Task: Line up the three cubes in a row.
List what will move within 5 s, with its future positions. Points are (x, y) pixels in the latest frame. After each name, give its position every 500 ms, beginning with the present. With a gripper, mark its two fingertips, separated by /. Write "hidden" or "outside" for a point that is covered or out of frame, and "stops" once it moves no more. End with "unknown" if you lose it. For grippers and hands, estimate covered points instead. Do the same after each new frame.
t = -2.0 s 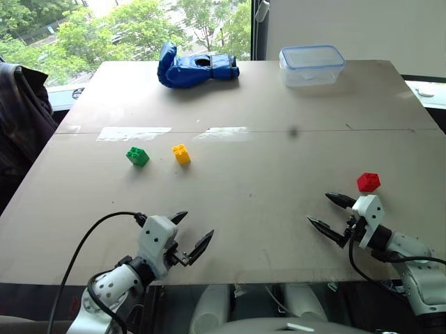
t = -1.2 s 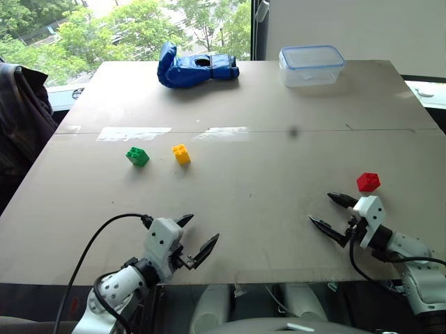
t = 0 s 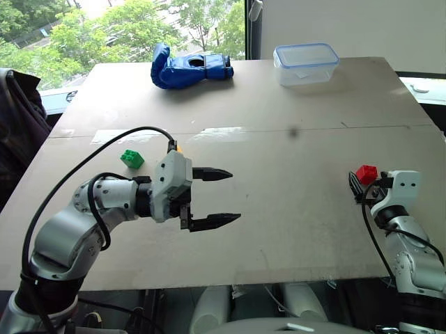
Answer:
red toy block: (367, 175) (330, 179) (293, 183) (294, 182) (296, 183) (301, 183) stops
green toy block: (132, 159) (131, 159) (131, 159) (129, 159) (131, 159) (138, 155) (136, 155) (135, 156) (136, 155) (130, 155) (184, 143)
left gripper: (233, 175)/(241, 215) (223, 183)/(231, 222) (213, 190)/(221, 230) (206, 193)/(216, 231) (191, 186)/(208, 217) (134, 159)/(177, 161) (105, 156)/(145, 157) (111, 146)/(145, 156) (118, 150)/(149, 159) (123, 150)/(143, 155) (182, 137)/(197, 149)
right gripper: (379, 171)/(351, 172) (335, 173)/(320, 181) (291, 174)/(289, 191) (291, 170)/(293, 188) (294, 158)/(294, 188) (288, 153)/(280, 185) (287, 152)/(278, 185) (286, 153)/(277, 185) (285, 154)/(276, 186) (285, 154)/(276, 186) (299, 150)/(289, 182)

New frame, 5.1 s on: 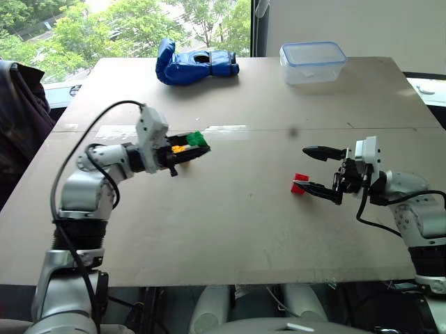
green toy block: (197, 141) (243, 165) (255, 174) (268, 184) (266, 184) (264, 184) (267, 184) (270, 184) stops
yellow toy block: (180, 153) (183, 152) (183, 152) (183, 152) (181, 153) (179, 154) (183, 153) (186, 152) (197, 159) (219, 175) (233, 183)
left gripper: (197, 134)/(210, 148) (245, 157)/(252, 177) (257, 166)/(264, 190) (270, 175)/(275, 202) (268, 168)/(270, 195) (194, 113)/(215, 135) (169, 126)/(197, 135) (166, 144)/(197, 144) (190, 156)/(204, 159) (215, 168)/(222, 179) (232, 173)/(234, 188)
right gripper: (302, 150)/(293, 181) (312, 158)/(304, 190) (319, 164)/(311, 196) (325, 171)/(318, 202) (325, 171)/(318, 202) (314, 158)/(308, 191) (309, 159)/(303, 191) (308, 159)/(303, 192) (307, 160)/(302, 192) (305, 161)/(300, 193) (303, 163)/(298, 196)

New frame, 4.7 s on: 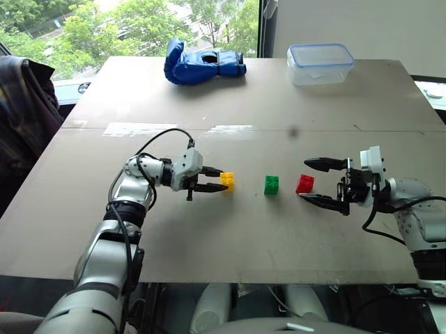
yellow toy block: (227, 182) (237, 183) (238, 183) (233, 185) (230, 186) (229, 186) (229, 186) (228, 186) (226, 185) stops
left gripper: (225, 173)/(229, 187) (236, 174)/(238, 189) (237, 174)/(238, 189) (241, 178)/(239, 202) (240, 175)/(239, 202) (238, 169)/(239, 197) (239, 167)/(239, 195) (237, 162)/(237, 191) (223, 162)/(223, 198) (205, 182)/(209, 222) (195, 188)/(203, 228)
right gripper: (303, 162)/(298, 194) (303, 164)/(298, 197) (309, 164)/(304, 197) (309, 164)/(304, 197) (309, 164)/(304, 197) (309, 164)/(304, 197) (309, 164)/(304, 197) (309, 165)/(304, 198) (306, 167)/(302, 197) (298, 170)/(297, 199) (288, 177)/(292, 206)

